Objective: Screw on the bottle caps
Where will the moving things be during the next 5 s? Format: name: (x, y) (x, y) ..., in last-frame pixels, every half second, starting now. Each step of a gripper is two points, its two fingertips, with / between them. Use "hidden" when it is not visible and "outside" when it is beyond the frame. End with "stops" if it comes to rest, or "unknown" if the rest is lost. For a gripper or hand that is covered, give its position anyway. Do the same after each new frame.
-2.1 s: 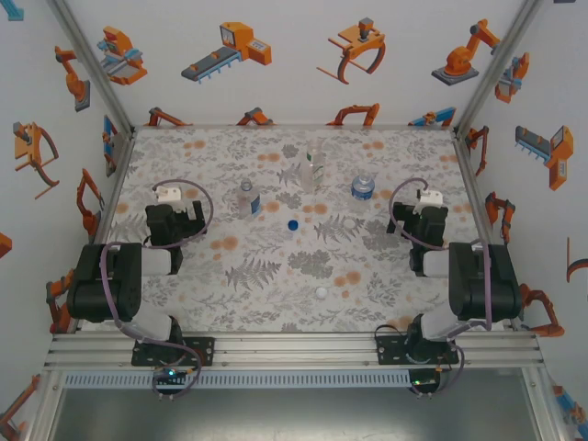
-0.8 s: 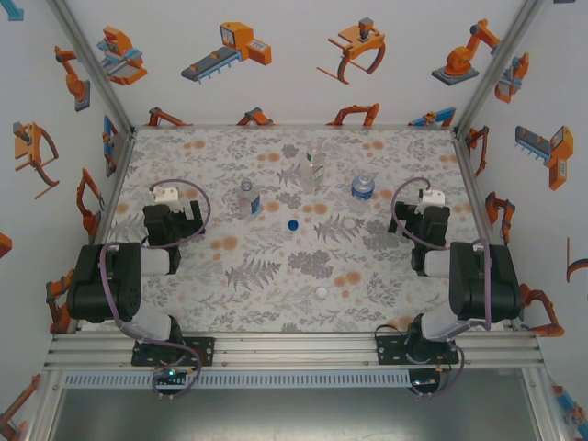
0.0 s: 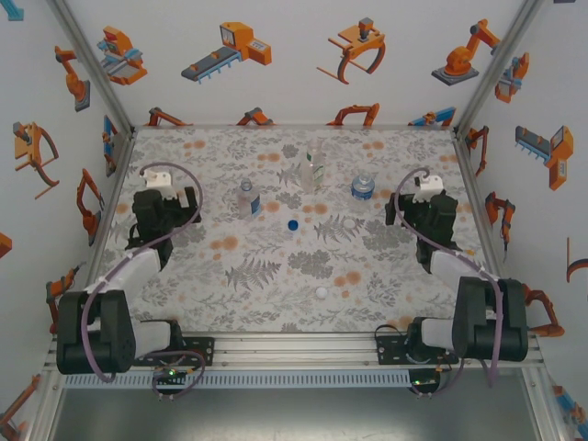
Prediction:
clear bottle with blue wraparound label: (362, 191) (362, 191) (362, 191) (362, 191) (358, 193) (351, 197) (331, 203) (315, 214) (311, 215) (308, 215) (291, 211)
robot's left gripper: (163, 194)/(195, 192) (161, 198)/(193, 194) (167, 211)/(198, 204) (169, 212)/(199, 205) (169, 204)/(200, 196) (200, 193)/(227, 197) (259, 192)/(273, 216) (299, 204)/(302, 231) (316, 220)/(311, 237) (316, 224)/(311, 240) (291, 209)/(296, 228)
robot's right gripper: (391, 193)/(419, 192) (360, 191)/(385, 182) (347, 179)/(371, 170) (350, 176)/(365, 170) (354, 171)/(370, 166) (348, 178)/(363, 174) (324, 187)/(332, 177) (312, 202)/(313, 185) (308, 208)/(306, 187) (306, 208)/(305, 188) (314, 194)/(325, 176)

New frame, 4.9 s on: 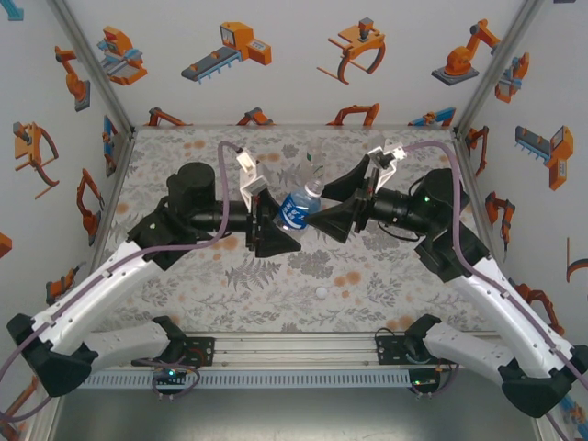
clear bottle with blue wraparound label: (297, 210) (270, 215) (260, 225) (252, 231) (247, 232) (246, 230) (242, 231) (239, 232) (237, 234) stops
robot's left gripper: (299, 212)/(302, 231) (267, 214)/(278, 231) (254, 226)/(266, 243) (245, 231)/(257, 247) (240, 233)/(254, 247) (240, 230)/(254, 244) (236, 232)/(251, 246) (233, 233)/(248, 246) (229, 234)/(245, 247) stops
robot's right gripper: (313, 197)/(320, 177) (318, 190)/(334, 182) (317, 208)/(331, 208) (337, 218)/(348, 220) (318, 262)/(330, 262) (315, 273)/(328, 274) (315, 273)/(327, 275) (315, 274)/(327, 276) (315, 276)/(328, 277) stops

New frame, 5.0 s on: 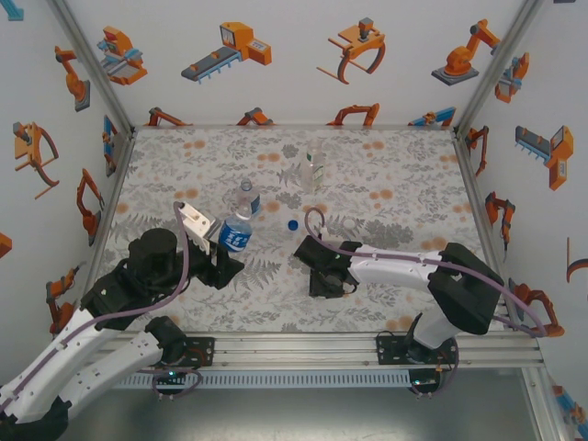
white bottle cap with blue top: hidden (321, 296) (316, 289) (311, 281) (307, 276) (307, 276) (307, 276) (307, 276) (305, 277) stops
robot's right gripper: (315, 280)/(326, 281) (317, 280)/(324, 281) (301, 260)/(306, 261) (304, 262)/(310, 266) (323, 266)/(333, 270) (300, 250)/(315, 248) (292, 259)/(307, 255) (295, 266)/(308, 263) (293, 265)/(305, 262) stops

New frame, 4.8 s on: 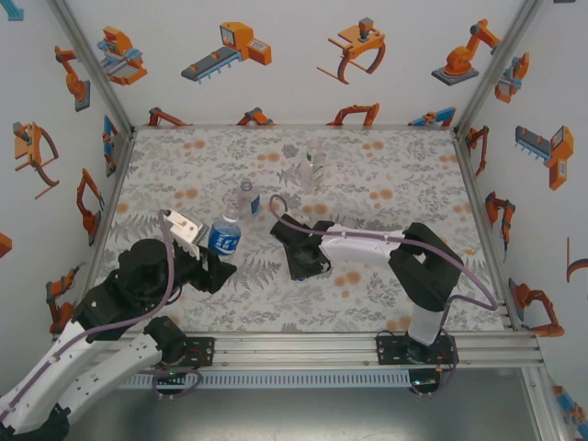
clear bottle with blue wraparound label: (223, 238) (243, 246) (256, 252) (257, 256) (258, 259) stops
white bottle cap with blue top: (301, 277) hidden (314, 241) (302, 248) (292, 251) (287, 250) (286, 251) (285, 253) (285, 256) (285, 254) (286, 251)
robot's left gripper: (217, 241)/(234, 252) (235, 245)/(249, 259) (253, 247)/(261, 267) (259, 248)/(262, 273) (260, 250)/(262, 275) (260, 252)/(261, 276) (261, 253)/(262, 277) (261, 256)/(262, 279) (261, 260)/(262, 283) (259, 260)/(260, 283) (257, 262)/(258, 284)
robot's right gripper: (292, 263)/(302, 262) (296, 245)/(306, 242) (306, 233)/(313, 223) (298, 244)/(299, 229) (288, 249)/(288, 234) (282, 249)/(281, 234) (279, 251)/(278, 235) (276, 255)/(275, 240) (275, 258)/(274, 243) (274, 241)/(281, 234) (283, 237)/(291, 243)

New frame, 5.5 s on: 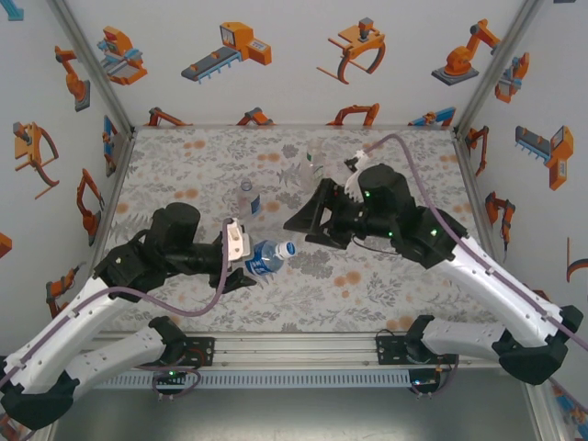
robot's right gripper: (294, 207)/(310, 218) (297, 203)/(306, 193) (298, 253)/(296, 226) (290, 262)/(287, 238) (284, 263)/(281, 244) (283, 260)/(281, 241) (281, 252)/(281, 238) (286, 222)/(294, 224) (294, 209)/(309, 212) (295, 244)/(297, 217) (285, 256)/(282, 232)

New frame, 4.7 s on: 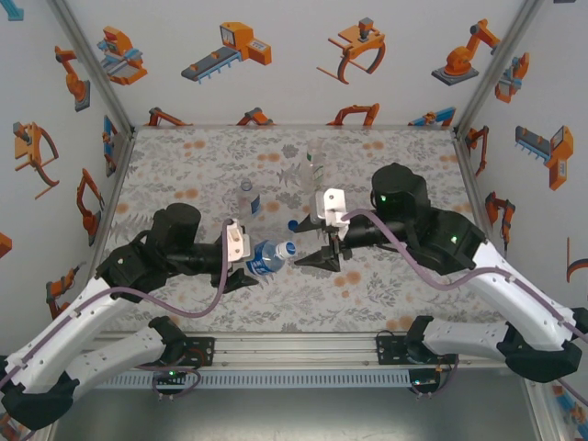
robot's right gripper: (290, 255)/(288, 227) (283, 256)/(280, 233) (280, 256)/(278, 240) (279, 241)/(283, 232) (292, 227)/(300, 233) (299, 222)/(314, 218) (289, 255)/(291, 229) (283, 260)/(281, 238) (279, 259)/(277, 242) (277, 247)/(279, 236) (295, 225)/(302, 230)

